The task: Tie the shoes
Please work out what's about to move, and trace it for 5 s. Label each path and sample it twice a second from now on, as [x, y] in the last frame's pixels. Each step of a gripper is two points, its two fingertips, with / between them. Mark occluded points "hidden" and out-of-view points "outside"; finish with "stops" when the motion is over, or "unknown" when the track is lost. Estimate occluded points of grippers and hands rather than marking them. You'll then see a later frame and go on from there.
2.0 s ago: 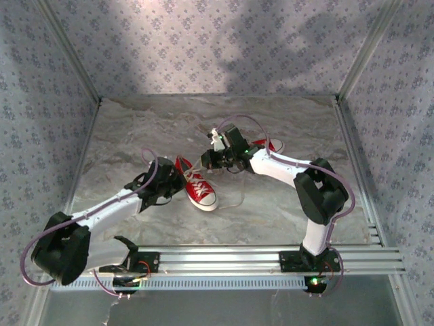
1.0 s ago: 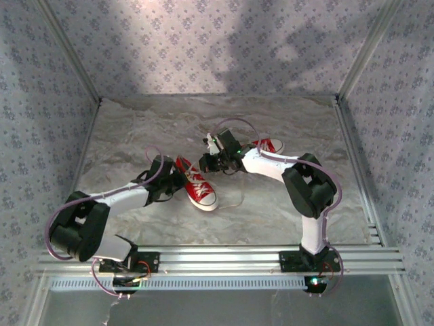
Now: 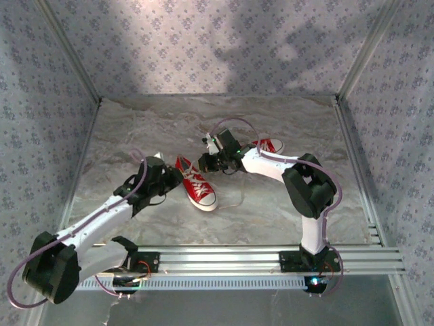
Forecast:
robot's left gripper: [179, 176]/[181, 174] [186, 175]/[187, 174] [185, 173]/[187, 172] [184, 176]/[186, 174] [183, 176]/[186, 174] [184, 177]/[187, 174] [186, 176]/[187, 175] [186, 174]/[186, 174] [184, 173]/[184, 173] [168, 181]/[170, 180] [175, 174]/[178, 172]

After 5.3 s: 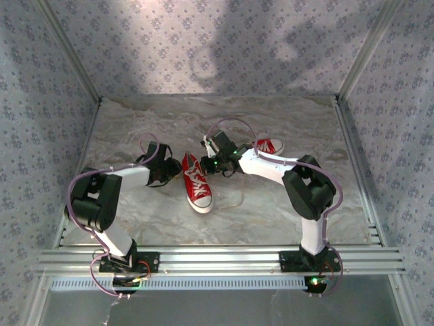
robot's left gripper: [176, 171]/[180, 168] [174, 173]/[181, 167] [184, 182]/[189, 175] [187, 177]/[190, 172] [189, 176]/[192, 171] [188, 175]/[188, 174] [189, 172]/[189, 172] [183, 179]/[183, 178] [184, 184]/[184, 183] [179, 183]/[184, 178] [180, 180]/[182, 177]

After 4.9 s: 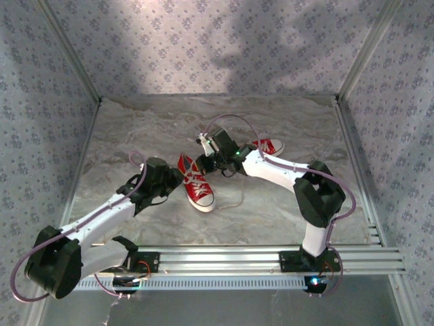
robot's left gripper: [177, 180]/[181, 175] [186, 179]/[187, 178] [186, 179]/[190, 176] [187, 177]/[189, 176] [187, 175]/[187, 175] [187, 173]/[187, 173] [181, 180]/[182, 180] [173, 177]/[173, 176] [171, 176]/[171, 176] [164, 173]/[164, 173] [160, 176]/[167, 172]
robot's right gripper: [198, 165]/[198, 165] [200, 163]/[200, 163] [200, 163]/[200, 163] [200, 163]/[200, 163] [200, 165]/[200, 164] [202, 164]/[202, 164] [206, 162]/[206, 162] [208, 164]/[208, 164] [212, 164]/[212, 164] [214, 164]/[214, 164] [208, 166]/[208, 166]

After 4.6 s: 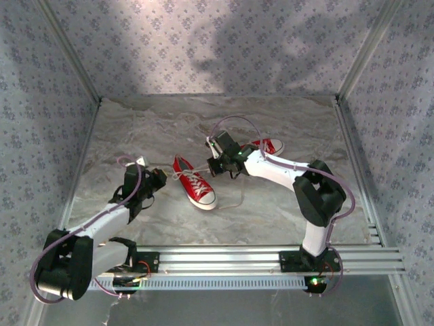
robot's left gripper: [163, 173]/[164, 173] [158, 179]/[165, 173] [164, 174]/[171, 168] [166, 171]/[174, 164] [170, 170]/[178, 162] [173, 167]/[180, 160] [193, 151]/[200, 146] [202, 148]/[208, 144] [197, 141]/[204, 137] stops
robot's right gripper: [214, 164]/[214, 164] [205, 169]/[205, 169] [199, 165]/[199, 165] [187, 158]/[187, 158] [179, 159]/[180, 159] [189, 158]/[196, 154] [217, 161]/[223, 159] [209, 169]/[213, 168] [202, 169]/[207, 167] [199, 171]/[203, 169] [200, 173]/[202, 172]

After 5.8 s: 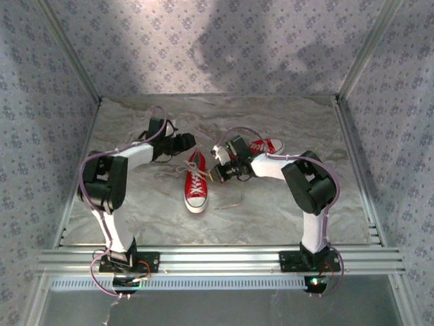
robot's left gripper: [187, 147]/[195, 142] [167, 153]/[176, 147] [170, 163]/[179, 157] [182, 165]/[186, 161] [187, 164]/[187, 164] [187, 163]/[187, 163] [186, 163]/[186, 162] [185, 164]/[187, 162] [181, 166]/[189, 160] stops
robot's right gripper: [210, 176]/[211, 176] [219, 179]/[220, 179] [226, 178]/[226, 178] [228, 180]/[228, 179] [210, 170]/[219, 165] [193, 168]/[201, 164] [203, 181]/[210, 178] [201, 184]/[207, 181] [204, 182]/[206, 181] [206, 181]/[207, 181] [211, 183]/[212, 183]

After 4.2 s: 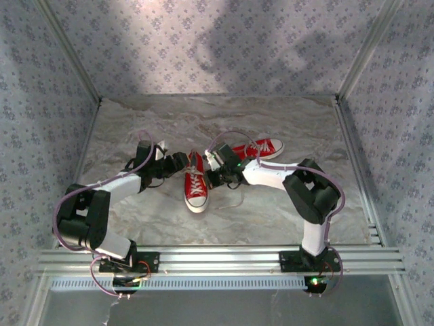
robot's left gripper: [181, 166]/[189, 160] [180, 166]/[189, 160] [181, 166]/[189, 160] [182, 166]/[188, 161] [183, 168]/[188, 165] [186, 171]/[187, 170] stops
robot's right gripper: [205, 181]/[205, 181] [209, 181]/[209, 181] [212, 183]/[213, 183] [217, 185]/[217, 185] [214, 185]/[219, 183] [200, 160]/[208, 158] [192, 164]/[200, 161] [191, 164]/[198, 162] [192, 167]/[197, 165] [194, 166]/[194, 166] [199, 165]/[199, 165]

